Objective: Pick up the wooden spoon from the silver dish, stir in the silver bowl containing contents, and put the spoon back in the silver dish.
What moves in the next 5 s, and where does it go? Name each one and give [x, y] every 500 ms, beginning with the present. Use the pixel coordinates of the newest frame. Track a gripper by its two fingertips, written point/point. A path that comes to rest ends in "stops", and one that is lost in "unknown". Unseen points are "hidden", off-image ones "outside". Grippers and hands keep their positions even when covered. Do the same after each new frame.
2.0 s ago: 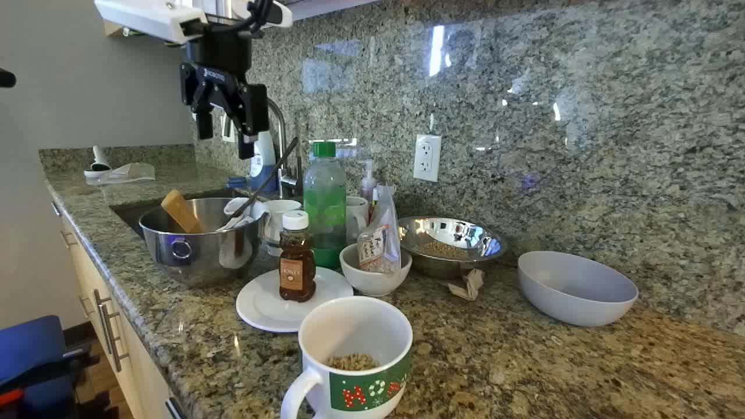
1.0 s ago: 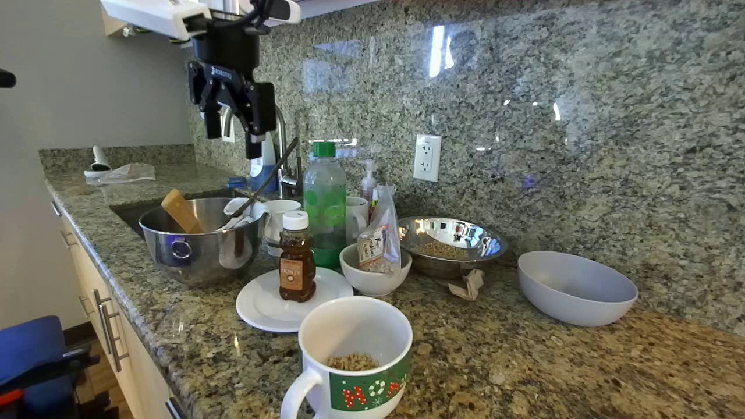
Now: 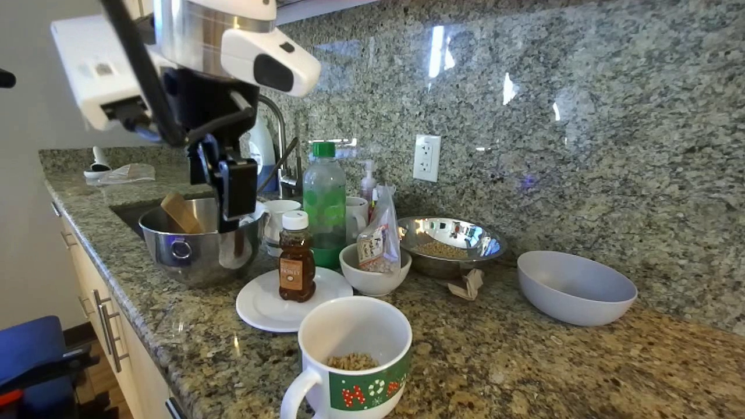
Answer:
light wooden spoon: [193, 226] [193, 226] hidden hidden hidden hidden [193, 226] [193, 226] [192, 226] [188, 214] [196, 183]
gripper: [225, 227]/[199, 183] [226, 225]/[193, 178] [228, 230]/[191, 183] [220, 240]/[183, 193] [215, 239]/[177, 192] [199, 241]/[158, 192] [200, 234]/[156, 188] [187, 221]/[168, 201] [179, 212]/[174, 207] [174, 193]/[168, 188] [183, 157]/[178, 154]

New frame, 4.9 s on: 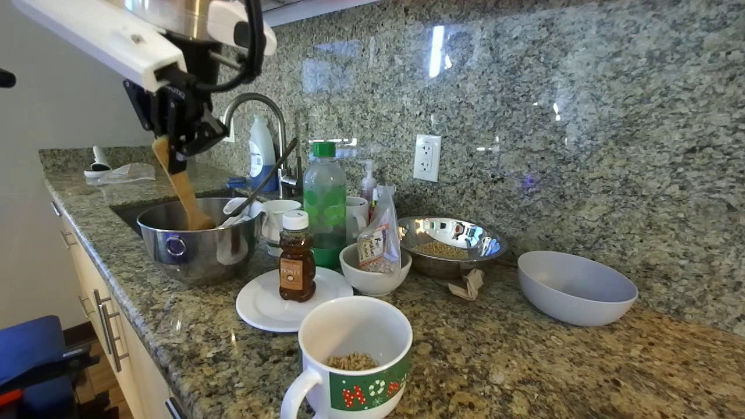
light wooden spoon: [185, 193] [227, 154] [264, 121] [296, 87] [328, 75] [359, 68] [391, 110] [412, 160] [407, 190] [390, 201] [392, 199]
deep steel mixing bowl: [199, 239] [206, 238] [216, 235] stops
dark wooden utensil: [257, 192] [272, 197] stops
white cloth: [244, 213] [263, 227] [256, 240] [247, 243] stops
green plastic bottle: [325, 207] [331, 207] [332, 207] [345, 210] [348, 211] stops
gripper: [175, 170]/[169, 166] [215, 121]/[209, 119] [249, 80]/[244, 78] [276, 34]/[271, 34] [298, 1]/[293, 1] [337, 13]/[331, 13] [375, 76]/[370, 76] [396, 131]/[392, 131] [391, 161]/[387, 162] [373, 173]/[369, 173] [376, 172]/[372, 172]

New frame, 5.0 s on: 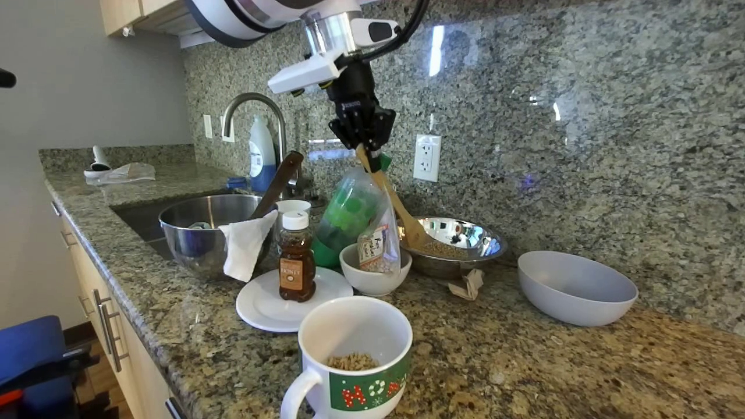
light wooden spoon: [392, 199] [419, 207] [402, 203] [396, 202] [412, 205] [426, 208] [425, 210] [424, 211] [421, 211] [416, 209] [413, 208]
grey bowl: [576, 287] [576, 287] [576, 287] [576, 287] [576, 287] [580, 289] [590, 292] [599, 295] stops
crumpled brown paper: [467, 285] [467, 285] [468, 286] [467, 286] [466, 286] [468, 288] [472, 290] [476, 293] stops
gripper: [376, 172]/[372, 172] [398, 180]/[394, 180] [390, 180]/[386, 180] [378, 175]/[374, 174] [390, 179]/[386, 178] [439, 189]/[434, 189] [431, 193]/[426, 193] [395, 180]/[390, 180] [422, 191]/[417, 192] [411, 187]/[406, 188] [392, 179]/[388, 179]

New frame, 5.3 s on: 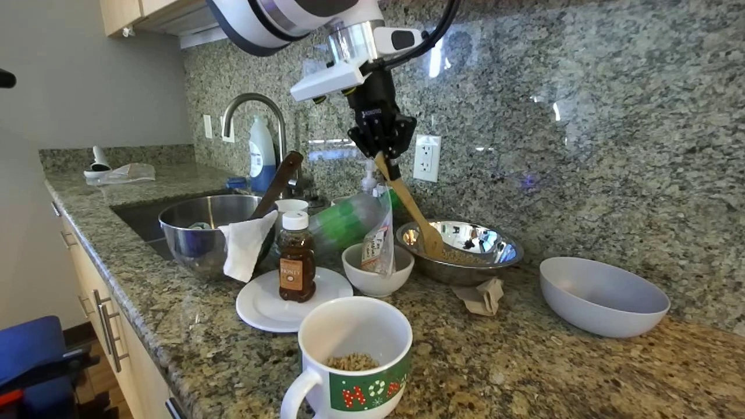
light wooden spoon: [412, 208] [431, 216] [431, 215] [416, 200] [401, 186] [388, 162] [362, 124] [309, 107] [246, 119] [184, 132] [177, 165]
gripper: [394, 180]/[390, 180] [410, 188]/[406, 189] [407, 187]/[402, 188] [391, 180]/[387, 179] [376, 168]/[371, 167] [364, 134]/[360, 134] [339, 87]/[335, 88] [279, 66]/[275, 65] [212, 76]/[208, 73] [161, 89]/[158, 86] [163, 128]/[159, 125]

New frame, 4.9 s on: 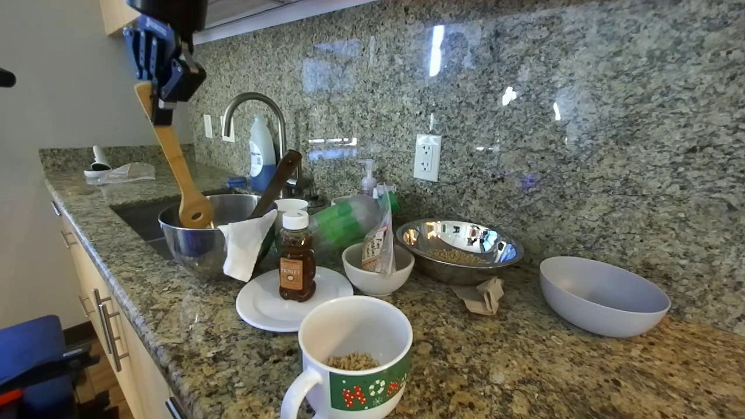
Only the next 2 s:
light wooden spoon: [175, 161] [188, 194] [196, 230] stops
dark wooden utensil: [268, 200] [251, 201] [243, 205] stops
white cloth: [246, 243] [234, 245] stops
gripper: [161, 123]/[157, 120] [178, 153]/[174, 150] [197, 166]/[177, 151] [216, 163]/[180, 138] [257, 133]/[222, 115]

